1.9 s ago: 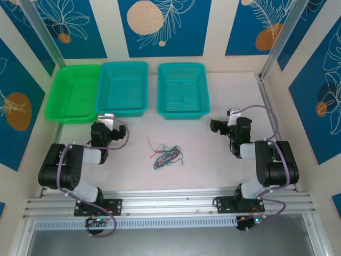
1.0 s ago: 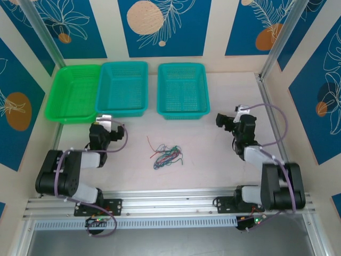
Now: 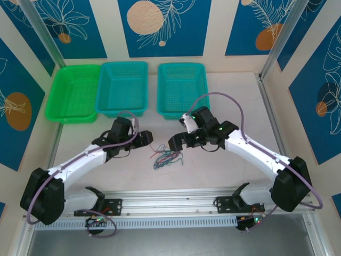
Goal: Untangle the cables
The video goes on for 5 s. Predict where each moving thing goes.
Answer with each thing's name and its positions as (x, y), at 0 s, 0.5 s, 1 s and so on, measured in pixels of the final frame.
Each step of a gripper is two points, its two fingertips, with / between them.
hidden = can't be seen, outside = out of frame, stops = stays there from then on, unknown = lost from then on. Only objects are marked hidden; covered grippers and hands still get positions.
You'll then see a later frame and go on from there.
red cable: (163, 151) (163, 151) (163, 150) (161, 141) (166, 143) (167, 145) (165, 146) (164, 147) (161, 146) (161, 138) (131, 132)
red cable: (167, 156) (167, 156) (167, 155) (178, 153) (181, 154) (180, 153) (179, 153) (178, 153) (177, 152) (179, 149) (190, 148)
blue cable: (166, 157) (166, 157) (165, 158) (174, 154) (177, 151) (176, 151) (175, 151) (175, 151) (174, 150) (175, 147) (182, 142)
blue cable: (165, 160) (165, 160) (164, 161) (172, 158) (175, 157) (173, 159) (172, 160) (172, 160) (172, 160) (173, 160) (181, 157)
green cable: (171, 155) (171, 155) (171, 155) (183, 153) (187, 155) (186, 154) (184, 153) (184, 153) (183, 152) (185, 151) (197, 149)
robot's left gripper: (141, 140)/(151, 137) (150, 145)/(153, 144) (149, 138)/(149, 138) (116, 125)/(116, 125) (132, 147)/(135, 146) (144, 138)/(154, 145) (157, 135)/(165, 148) (161, 130)/(166, 141) (164, 137)/(164, 137) (159, 129)/(159, 129) (117, 117)/(117, 117)
robot's right gripper: (170, 145)/(185, 141) (163, 149)/(178, 143) (163, 152)/(169, 148) (182, 147)/(191, 146) (188, 148)/(189, 148) (183, 146)/(184, 145) (180, 145)/(180, 145) (179, 147)/(180, 146) (179, 146)/(180, 145) (184, 145)/(188, 144) (200, 143)/(204, 143)

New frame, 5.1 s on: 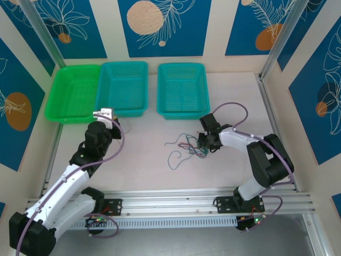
red cable: (123, 131) (136, 116) (129, 90) (79, 89) (73, 98) (70, 101) stops
red cable: (193, 147) (191, 149) (191, 149) (191, 149) (191, 149) (191, 149) (191, 149) (186, 149) (175, 153) (165, 156) (164, 157)
blue cable: (183, 141) (180, 142) (179, 142) (179, 142) (179, 142) (179, 142) (179, 142) (174, 143) (168, 147) (162, 152) (162, 152)
blue cable: (183, 156) (181, 156) (181, 156) (181, 156) (181, 156) (181, 156) (181, 156) (177, 154) (163, 157) (151, 161) (151, 161)
green cable: (199, 149) (197, 149) (197, 149) (197, 149) (197, 149) (197, 149) (196, 149) (191, 149) (180, 151) (170, 154) (169, 155)
robot's left gripper: (115, 118)/(115, 118) (128, 102)/(128, 102) (113, 64)/(113, 64) (64, 56)/(65, 56) (61, 77)/(76, 68) (124, 83)/(140, 82) (151, 127)/(166, 132) (142, 124)/(159, 130) (136, 134)/(152, 134) (135, 138)/(150, 136) (132, 137)/(148, 136)
robot's right gripper: (202, 144)/(206, 144) (188, 136)/(201, 136) (189, 128)/(205, 130) (188, 130)/(204, 132) (190, 131)/(205, 133) (193, 135)/(208, 140) (193, 145)/(208, 152) (194, 147)/(195, 147) (167, 149)/(170, 146) (173, 148)/(184, 149) (160, 154)/(175, 159)

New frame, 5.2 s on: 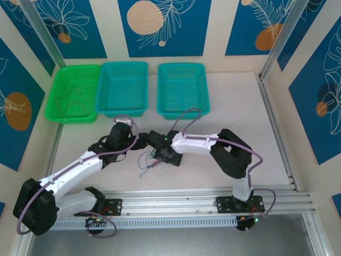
red cable: (163, 157) (172, 155) (174, 151) (176, 148) (176, 144) (170, 142) (163, 139) (148, 127) (131, 113) (113, 87) (87, 74)
blue cable: (162, 153) (166, 148) (169, 147) (172, 145) (174, 146) (175, 152) (176, 158) (185, 159) (197, 160) stops
blue cable: (151, 161) (161, 163) (165, 162) (169, 162) (174, 162) (182, 159) (189, 157) (200, 160) (213, 163) stops
green cable: (169, 155) (177, 149) (178, 148) (178, 147) (178, 147) (180, 149) (182, 151) (195, 151) (210, 150) stops
robot's left gripper: (129, 138)/(146, 137) (138, 140)/(151, 140) (150, 148)/(158, 152) (159, 149)/(159, 150) (148, 139)/(148, 139) (139, 141)/(139, 141) (139, 141)/(139, 141) (121, 136)/(121, 136) (105, 118)/(105, 118) (85, 77)/(85, 77) (58, 65)/(58, 65)
robot's right gripper: (162, 156)/(175, 160) (176, 152)/(177, 152) (180, 147)/(181, 147) (179, 146)/(180, 146) (194, 146)/(198, 146) (188, 140)/(198, 139) (162, 146)/(173, 140) (183, 143)/(190, 142) (196, 144)/(206, 145) (184, 138)/(201, 138) (185, 136)/(202, 137)

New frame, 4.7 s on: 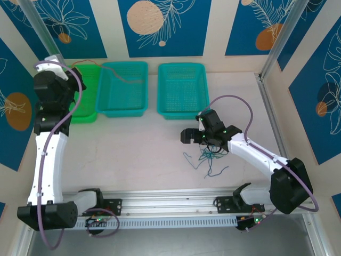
red cable: (106, 70) (74, 77) (73, 87) (76, 91) (78, 93) (81, 95) (84, 97) stops
robot's left gripper: (74, 69)/(74, 69) (49, 68)/(49, 68) (50, 84)/(50, 84) (67, 108)/(71, 105) (61, 95)/(77, 84) (66, 71)/(75, 67) (71, 86)/(83, 80) (139, 107)/(151, 108) (167, 146)/(178, 147) (173, 157)/(184, 155) (185, 157)/(188, 157)
robot's right gripper: (184, 137)/(201, 137) (186, 137)/(203, 138) (188, 136)/(205, 137) (190, 135)/(207, 137) (190, 135)/(206, 136) (189, 135)/(206, 137) (190, 134)/(207, 136) (211, 129)/(227, 139) (205, 147)/(217, 155) (191, 151)/(203, 158) (193, 150)/(206, 157)

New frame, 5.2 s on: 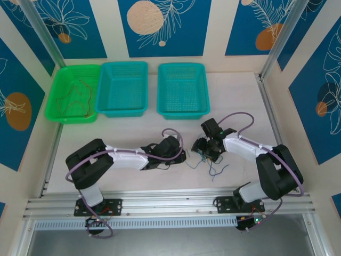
blue cable: (196, 161) (181, 146) (156, 125) (130, 104) (122, 99) (123, 102) stops
blue cable: (214, 165) (221, 163) (222, 163) (222, 163) (222, 163) (222, 163) (217, 163) (203, 164) (189, 165) (186, 165) (186, 164)
green cable: (208, 151) (221, 151) (222, 151) (223, 151) (223, 151) (223, 151) (218, 152) (203, 155) (189, 157) (186, 157) (186, 157)
robot's left gripper: (185, 156)/(185, 156) (165, 138)/(165, 138) (142, 113)/(142, 113) (125, 77)/(125, 77) (113, 83)/(115, 83) (108, 82)/(122, 79) (158, 118)/(169, 122) (152, 130)/(165, 133) (152, 138)/(165, 141) (164, 145)/(173, 147) (170, 141)/(170, 141)
robot's right gripper: (196, 150)/(207, 156) (209, 146)/(219, 154) (208, 144)/(223, 153) (195, 132)/(211, 136) (194, 134)/(210, 138) (209, 133)/(227, 142) (214, 141)/(227, 151) (185, 154)/(191, 154) (171, 148)/(177, 146) (183, 147)/(192, 147) (173, 159)/(187, 157)

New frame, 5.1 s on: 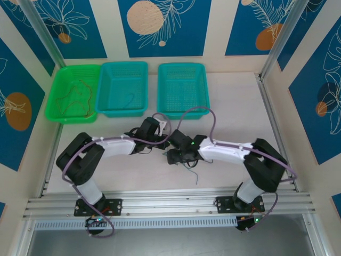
blue cable: (186, 164) (173, 145) (156, 133) (150, 138) (147, 139) (124, 143) (126, 137) (132, 105) (124, 60) (127, 93) (123, 99)
green cable: (186, 157) (191, 153) (196, 149) (195, 153) (190, 154) (196, 151) (203, 150) stops
robot's left gripper: (170, 141)/(170, 141) (158, 132)/(158, 132) (130, 126)/(130, 126) (133, 121)/(133, 121) (132, 122)/(132, 122) (109, 124)/(109, 124) (104, 122)/(104, 122) (118, 93)/(118, 93) (112, 49)/(112, 49) (108, 68)/(120, 67) (110, 74)/(124, 71)
robot's right gripper: (173, 158)/(185, 156) (184, 153)/(192, 154) (190, 149)/(198, 152) (185, 148)/(197, 151) (176, 148)/(188, 148) (190, 148)/(197, 150) (193, 148)/(203, 150) (172, 137)/(185, 136) (172, 140)/(184, 136) (178, 140)/(191, 137) (202, 133)/(215, 140)

